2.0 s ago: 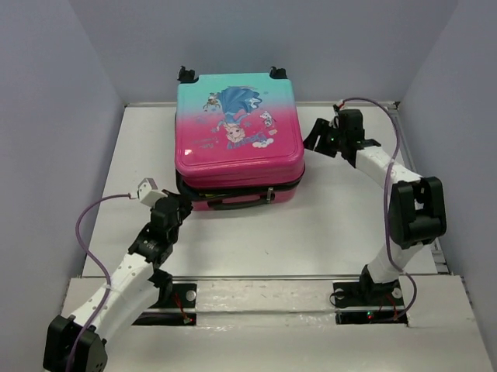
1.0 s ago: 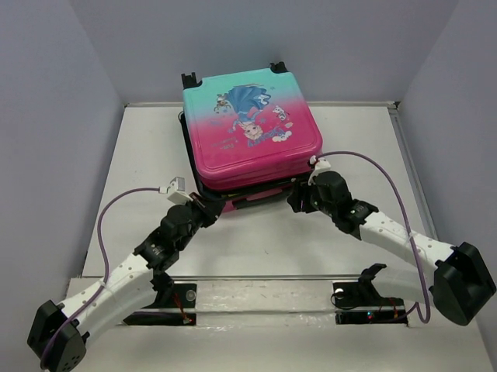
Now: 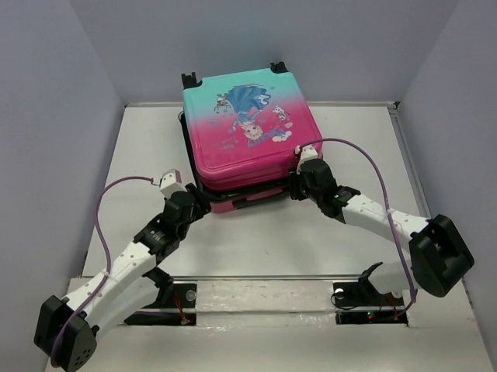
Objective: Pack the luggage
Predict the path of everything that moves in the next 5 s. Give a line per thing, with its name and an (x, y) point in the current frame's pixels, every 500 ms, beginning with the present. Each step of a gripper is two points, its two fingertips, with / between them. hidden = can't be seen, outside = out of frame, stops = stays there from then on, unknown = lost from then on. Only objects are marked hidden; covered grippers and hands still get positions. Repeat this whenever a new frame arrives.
pink and teal suitcase: (249, 139) (251, 137) (260, 142) (259, 142) (269, 143) stops
robot's left gripper: (196, 202)/(206, 197) (203, 190)/(203, 190) (203, 187)/(203, 187) (200, 190)/(200, 190) (218, 195)/(218, 195) (236, 208)/(236, 208) (240, 203)/(240, 203) (200, 165)/(214, 161) (196, 168)/(210, 164) stops
robot's right gripper: (288, 185)/(294, 184) (286, 188)/(287, 188) (231, 206)/(232, 205) (206, 209)/(207, 208) (226, 226)/(244, 207) (319, 119)/(345, 123) (310, 120)/(334, 122) (277, 181)/(279, 180) (286, 202)/(298, 209) (287, 196)/(292, 202) (282, 196)/(285, 200)

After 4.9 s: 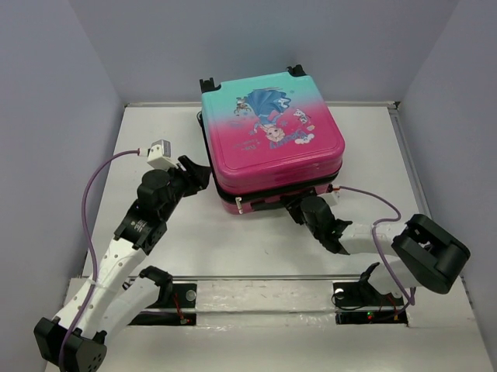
pink and teal suitcase: (269, 143) (273, 144) (287, 156) (291, 159) (290, 157) (268, 157) (259, 157) stops
robot's left gripper: (195, 171)/(209, 167) (193, 170)/(207, 166) (191, 152)/(211, 139) (209, 118)/(225, 103) (218, 110)/(224, 101) (178, 135)/(184, 125) (170, 138)/(176, 127) (173, 134)/(178, 123) (174, 154)/(180, 142) (174, 149)/(181, 137) (153, 146)/(170, 130)
robot's right gripper: (283, 196)/(286, 201) (305, 204)/(307, 207) (322, 216)/(325, 219) (322, 216)/(325, 219) (320, 215)/(323, 217) (318, 195)/(322, 197) (313, 182)/(331, 184) (303, 207)/(314, 205) (293, 228)/(298, 226) (292, 229)/(301, 226) (287, 227)/(293, 223)

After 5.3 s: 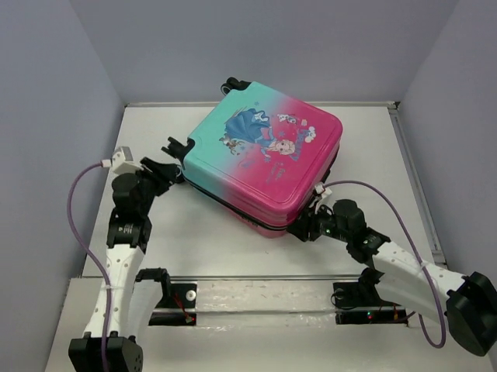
pink and teal suitcase: (260, 157) (260, 156) (263, 155) (271, 152) stops
robot's left gripper: (168, 172)/(176, 166) (230, 215)/(235, 214) (246, 214)/(251, 214) (255, 210)/(261, 209) (208, 187)/(229, 181) (182, 146)/(198, 133) (188, 133)/(200, 119) (192, 129)/(199, 117) (190, 153)/(190, 153) (178, 159)/(190, 145) (181, 135)/(194, 119)
robot's right gripper: (285, 227)/(290, 224) (285, 224)/(286, 223) (288, 228)/(288, 228) (269, 231)/(269, 231) (255, 218)/(255, 218) (253, 219)/(253, 219) (252, 220)/(252, 220) (251, 220)/(251, 220) (259, 219)/(259, 219) stops

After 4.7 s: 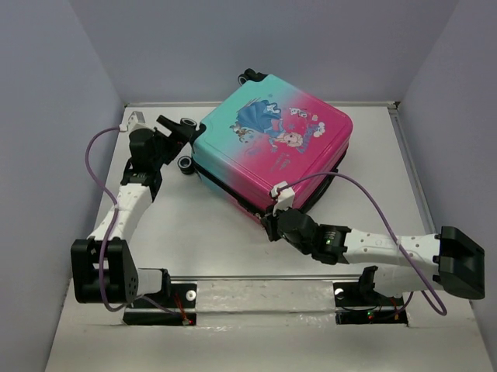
pink and teal suitcase: (269, 149) (269, 149) (268, 149) (265, 150) (255, 155) (259, 161) (267, 162) (268, 156) (253, 153) stops
robot's left gripper: (178, 144)/(191, 128) (186, 136)/(196, 121) (189, 131)/(194, 120) (183, 133)/(188, 122) (165, 143)/(172, 132) (166, 151)/(174, 139) (184, 165)/(193, 155) (205, 182)/(216, 173) (226, 195)/(239, 193) stops
robot's right gripper: (259, 219)/(259, 219) (258, 220)/(258, 220) (258, 221)/(258, 221) (241, 214)/(241, 214) (200, 208)/(201, 206) (248, 192)/(270, 180) (317, 155)/(342, 163) (293, 104)/(315, 107) (279, 108)/(299, 106) (294, 218)/(301, 216) (288, 209)/(294, 207)

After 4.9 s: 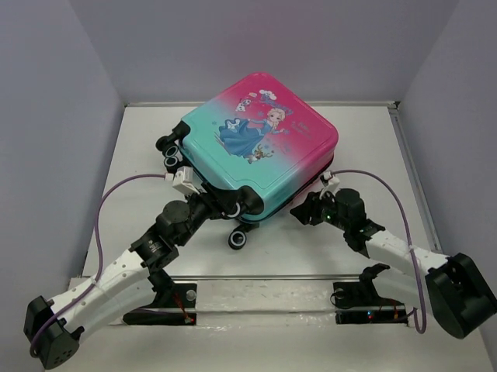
robot's left gripper: (229, 194)/(241, 192) (230, 194)/(241, 191) (236, 188)/(247, 185) (251, 179)/(264, 177) (258, 173)/(262, 171) (201, 165)/(221, 161) (217, 186)/(233, 189) (232, 184)/(237, 186) (256, 188)/(257, 188) (285, 201)/(287, 202) (226, 182)/(233, 183)
robot's right gripper: (289, 210)/(295, 208) (286, 199)/(290, 197) (267, 219)/(267, 219) (249, 216)/(249, 216) (216, 208)/(221, 207) (243, 227)/(265, 221) (283, 209)/(300, 210) (325, 174)/(327, 175) (324, 136)/(330, 138) (301, 160)/(317, 159) (259, 223)/(276, 215)

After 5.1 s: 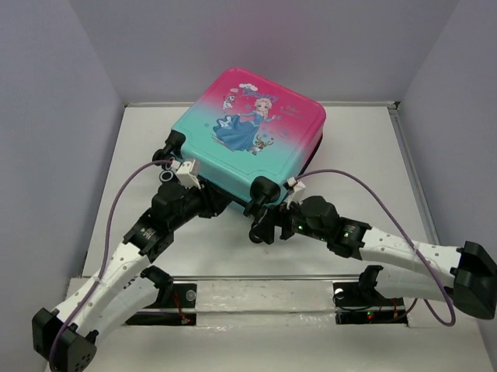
pink and teal suitcase: (246, 146) (246, 146) (247, 146) (247, 146) (247, 146) (249, 148) (260, 152) (276, 149) (284, 145) stops
robot's left gripper: (225, 198)/(231, 198) (241, 204)/(245, 205) (239, 220)/(243, 221) (252, 217)/(259, 218) (254, 208)/(260, 208) (251, 204)/(251, 204) (205, 194)/(205, 194) (191, 190)/(191, 190) (192, 185)/(192, 185) (224, 191)/(224, 191) (227, 192)/(227, 192)
robot's right gripper: (251, 228)/(269, 219) (241, 216)/(261, 209) (248, 210)/(260, 205) (250, 210)/(262, 205) (249, 211)/(262, 206) (260, 211)/(272, 206) (296, 210)/(310, 208) (325, 191)/(341, 191) (340, 174)/(365, 178) (276, 186)/(299, 178) (217, 187)/(242, 176)

